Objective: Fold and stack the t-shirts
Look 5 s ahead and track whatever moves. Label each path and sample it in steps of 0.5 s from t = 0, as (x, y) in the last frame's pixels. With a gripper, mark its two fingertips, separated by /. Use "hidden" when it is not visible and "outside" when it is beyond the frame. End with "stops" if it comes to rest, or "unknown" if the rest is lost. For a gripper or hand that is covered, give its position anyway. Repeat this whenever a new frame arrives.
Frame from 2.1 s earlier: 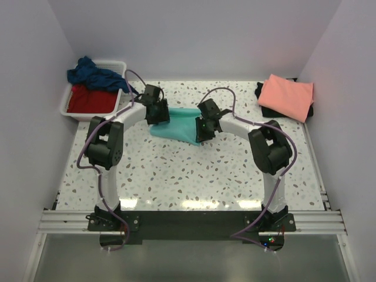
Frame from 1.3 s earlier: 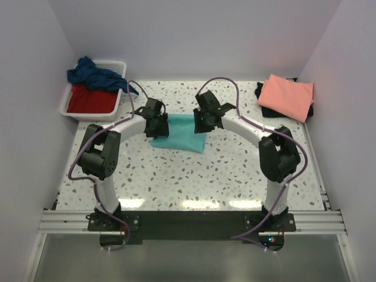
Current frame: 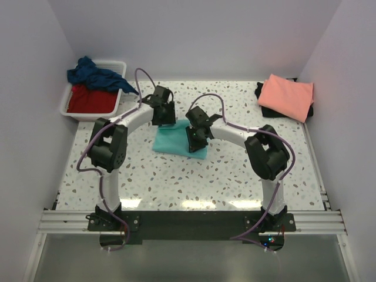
robot's left gripper: (162, 124)/(173, 123) (160, 119)/(171, 118) (157, 102)/(169, 100) (158, 119)/(170, 118) (159, 127)/(170, 126) (157, 121)/(168, 120) (155, 120)/(166, 118) (141, 119)/(153, 116) (140, 124)/(152, 121) (145, 128)/(157, 125) (143, 126)/(154, 122)
robot's right gripper: (190, 151)/(193, 151) (191, 153)/(194, 152) (191, 153)/(194, 153) (191, 142)/(196, 142) (194, 126)/(199, 126) (203, 128)/(207, 128) (204, 128)/(207, 129) (207, 128)/(211, 129) (211, 121)/(222, 122) (209, 141)/(221, 146) (202, 136)/(211, 142)

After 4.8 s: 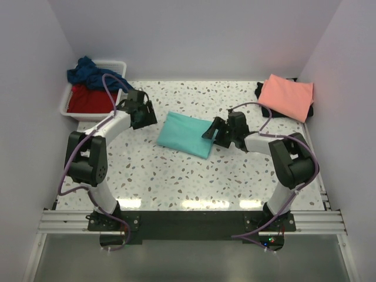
teal t-shirt: (187, 135) (187, 134) (193, 130) (219, 105) (252, 90) (268, 81) (274, 86) (279, 92) (284, 95) stops
robot's right gripper: (203, 136)/(213, 142) (202, 139)/(204, 140) (208, 134)/(208, 134) (228, 94)/(228, 94) (262, 83)/(262, 83) (277, 73)/(277, 73) (288, 70)/(288, 70) (294, 90)/(294, 90) (298, 90)/(301, 91) (296, 89)/(305, 90) (270, 86)/(280, 87)

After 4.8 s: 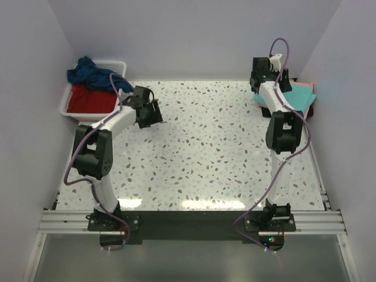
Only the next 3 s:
robot's left gripper: (151, 126)/(162, 122) (152, 123)/(164, 120) (152, 123)/(163, 121) (146, 120)/(158, 117) (137, 113)/(150, 110) (121, 100)/(133, 94) (121, 96)/(133, 89)
robot's right gripper: (281, 88)/(291, 88) (246, 93)/(258, 93) (238, 99)/(255, 97) (227, 104)/(244, 100) (214, 119)/(229, 116) (207, 121)/(222, 118) (201, 127)/(215, 124)

